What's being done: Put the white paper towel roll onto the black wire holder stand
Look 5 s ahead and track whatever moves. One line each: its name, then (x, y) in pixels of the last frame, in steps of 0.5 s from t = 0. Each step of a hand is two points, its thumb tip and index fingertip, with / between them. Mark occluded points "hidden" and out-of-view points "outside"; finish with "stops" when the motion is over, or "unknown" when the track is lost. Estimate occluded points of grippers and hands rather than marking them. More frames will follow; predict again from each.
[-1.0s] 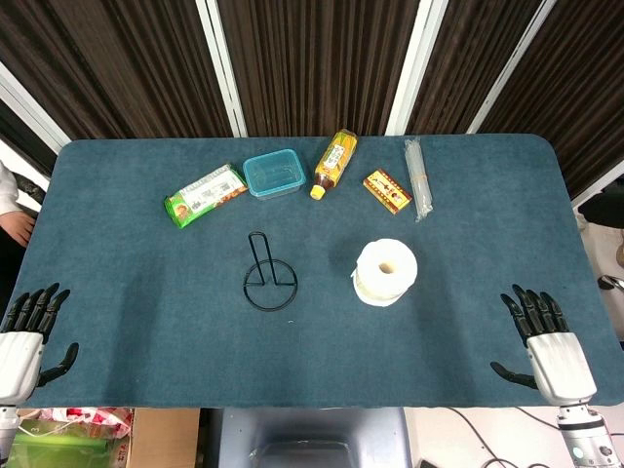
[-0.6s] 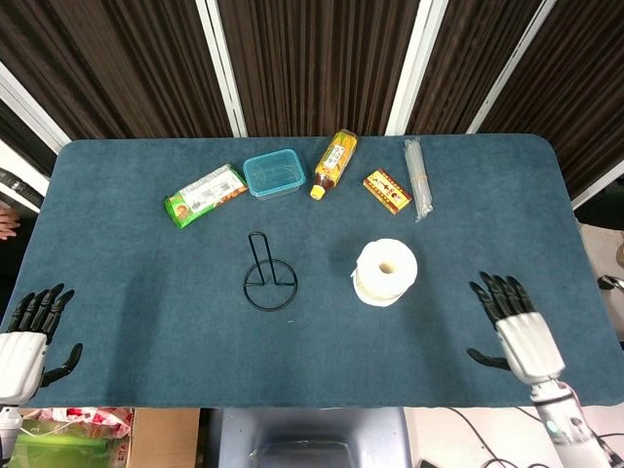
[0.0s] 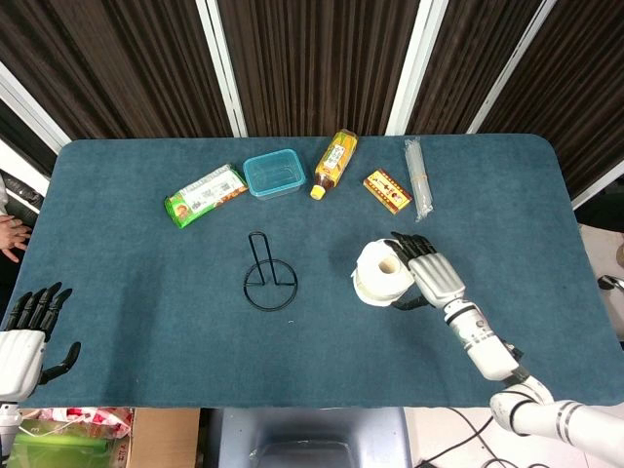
white paper towel roll: (384, 272) (378, 272) (375, 274) (350, 253) (289, 217) (253, 217) (255, 221) (251, 231) (258, 250) (263, 278) (264, 273)
right robot hand: (392, 303)/(385, 241) (388, 298)/(381, 233) (377, 295)/(378, 240) (358, 283)/(356, 212) (297, 253)/(294, 169) (258, 252)/(257, 172) (258, 253)/(259, 176) (253, 259)/(253, 188) (265, 265)/(263, 192) (280, 263)/(275, 179) (391, 315)/(382, 241)

